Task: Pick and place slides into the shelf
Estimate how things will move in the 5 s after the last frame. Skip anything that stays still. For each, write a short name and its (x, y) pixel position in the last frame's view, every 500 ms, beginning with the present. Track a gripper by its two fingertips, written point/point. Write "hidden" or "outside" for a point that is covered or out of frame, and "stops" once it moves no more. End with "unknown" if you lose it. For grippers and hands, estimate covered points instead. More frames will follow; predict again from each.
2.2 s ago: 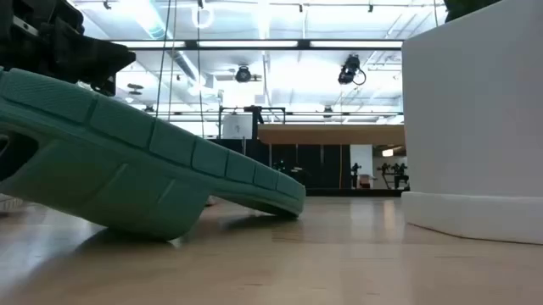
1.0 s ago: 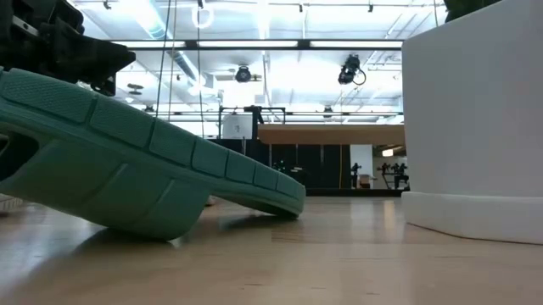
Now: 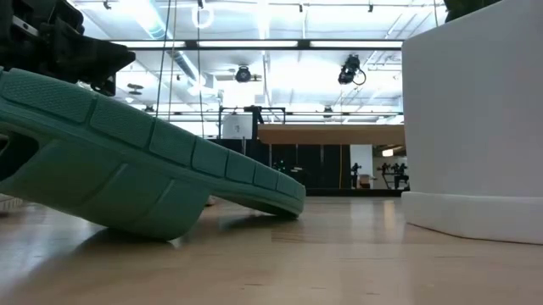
robot's left gripper: (134, 58)/(128, 53) (134, 58)/(128, 53) (135, 58)/(127, 52) (134, 58)/(127, 53) (134, 58)/(128, 53) (134, 58)/(128, 53) (134, 58)/(127, 53) (134, 58)/(128, 53) (134, 58)/(128, 52) (135, 59)/(129, 53) (134, 70)/(128, 64)

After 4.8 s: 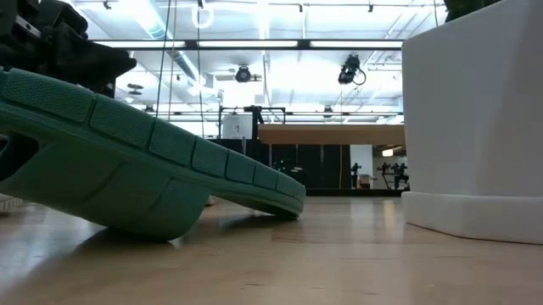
robot's left gripper: (135, 65)/(129, 59) (137, 66)/(131, 60) (137, 73)/(131, 66) (142, 77)/(136, 70) (145, 72)/(139, 61) (152, 46)/(148, 33) (170, 59)/(168, 50) (169, 96)/(169, 89) (150, 125)/(156, 122) (125, 139)/(131, 140) (121, 152)/(132, 160)
robot's right gripper: (425, 74)/(423, 76) (426, 74)/(424, 76) (426, 74)/(424, 76) (426, 74)/(424, 76) (426, 31)/(424, 34) (406, 12)/(405, 14) (388, 14)/(387, 16) (381, 35)/(380, 36) (381, 35)/(380, 37) (381, 35)/(380, 36) (377, 42)/(376, 43)

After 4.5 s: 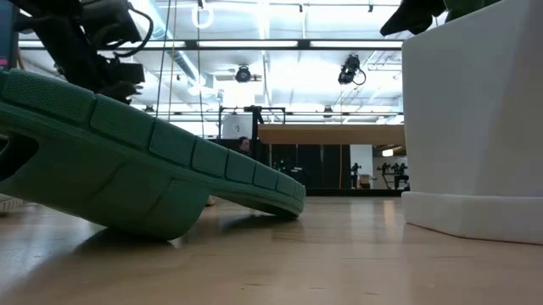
green slide sandal: hidden hidden hidden hidden (153, 118) (206, 61) (253, 44) (271, 55) (283, 72) (284, 81) (279, 84)
robot's left gripper: (125, 139)/(131, 140) (121, 152)/(132, 160) (115, 168)/(125, 183) (133, 168)/(134, 170) (153, 121)/(153, 122) (212, 60)/(212, 60) (258, 36)/(258, 36) (277, 79)/(278, 79) (287, 69)/(288, 70) (274, 63)/(275, 64) (271, 67)/(271, 68)
robot's right gripper: (381, 35)/(380, 36) (377, 42)/(376, 43) (377, 42)/(376, 43) (377, 42)/(376, 43) (377, 42)/(376, 43) (383, 48)/(382, 49) (383, 48)/(383, 50) (383, 48)/(383, 49) (383, 48)/(383, 49) (383, 48)/(383, 49) (380, 45)/(380, 46)

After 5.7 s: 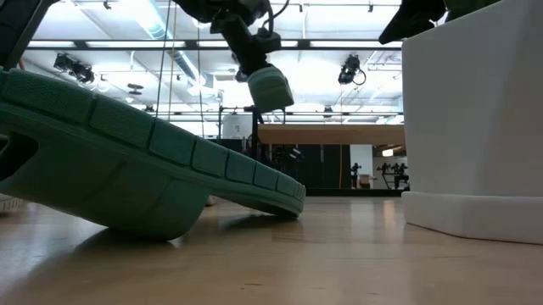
green slide sandal: (271, 89) (275, 99) (280, 109) (282, 115) stops
robot's left gripper: (266, 86)/(267, 87) (276, 97)/(277, 98) (276, 106)/(276, 107) (276, 113)/(277, 114) (275, 113)/(275, 114) (274, 113)/(274, 113) (273, 112)/(275, 115) (272, 111)/(275, 116) (272, 109)/(277, 117) (275, 107)/(281, 117) (271, 78)/(276, 88)

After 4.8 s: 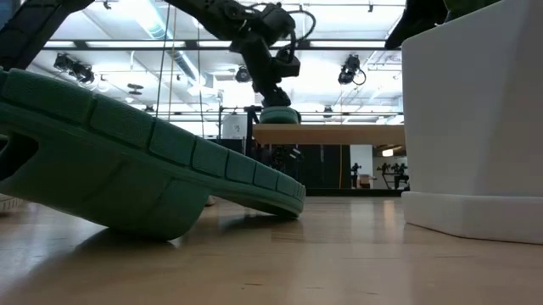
green slide sandal: (127, 159) (127, 159) (127, 159) (127, 159) (127, 159) (127, 159) (125, 161) (121, 164) (118, 166) (122, 157) (143, 155)
robot's left gripper: (273, 100)/(278, 111) (252, 46)/(257, 46) (205, 23)/(204, 14) (159, 73)/(158, 72) (137, 112)/(138, 101) (86, 120)/(89, 94) (55, 115)/(68, 57) (14, 145)/(29, 35) outside outside (24, 142)/(23, 121)
robot's right gripper: (385, 49)/(385, 51) (394, 57)/(393, 58) (415, 69)/(415, 71) (430, 68)/(429, 70) (443, 67)/(442, 69) (444, 67)/(443, 69) (456, 69)/(455, 71) (469, 61)/(467, 63) stops

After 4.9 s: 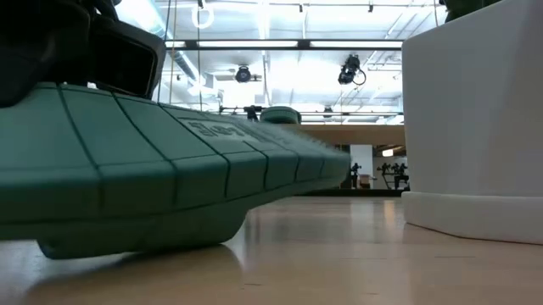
green slide sandal: (143, 166) (143, 108) (197, 45) (239, 6) (263, 4) (287, 1) (314, 0) (331, 0) (339, 9) (339, 26) (333, 43)
robot's left gripper: (13, 144)/(11, 123) (86, 88)/(86, 71) (169, 39)/(169, 30) outside outside (271, 4)/(272, 7) (303, 13)/(304, 16) (307, 14)/(311, 21) (287, 28)/(297, 35) (294, 14)/(298, 7) (300, 11)/outside
robot's right gripper: (468, 60)/(466, 62) (468, 60)/(467, 62) (464, 58)/(462, 60) (418, 34)/(417, 36) outside outside outside outside outside outside outside

